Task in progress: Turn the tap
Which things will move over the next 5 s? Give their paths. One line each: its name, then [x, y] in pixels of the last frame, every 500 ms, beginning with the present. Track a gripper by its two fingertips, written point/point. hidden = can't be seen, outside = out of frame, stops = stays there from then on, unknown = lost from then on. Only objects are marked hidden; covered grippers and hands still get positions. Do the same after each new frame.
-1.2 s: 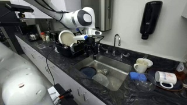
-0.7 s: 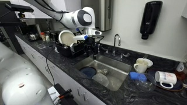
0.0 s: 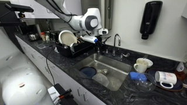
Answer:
gripper: [103, 54]/[96, 51] [114, 47]/[105, 47] [118, 41]/[109, 42] [123, 37]/[114, 39] [120, 44]/[111, 44] [117, 46]/[108, 44] [122, 40]/[113, 40] [124, 37]/[114, 39] [124, 38]/[115, 39] [122, 39]/[113, 40] [121, 41]/[112, 42]

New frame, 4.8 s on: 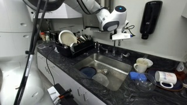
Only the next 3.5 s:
chrome gooseneck faucet spout: [117, 43] [116, 43] [114, 42] [112, 42] stops
gripper: [122, 40]/[113, 41] [119, 42]/[110, 42] [115, 42]/[107, 41] [109, 40]/[101, 40] [109, 40]/[101, 40] [113, 37]/[106, 39] [116, 37]/[108, 39] [126, 29]/[117, 32]

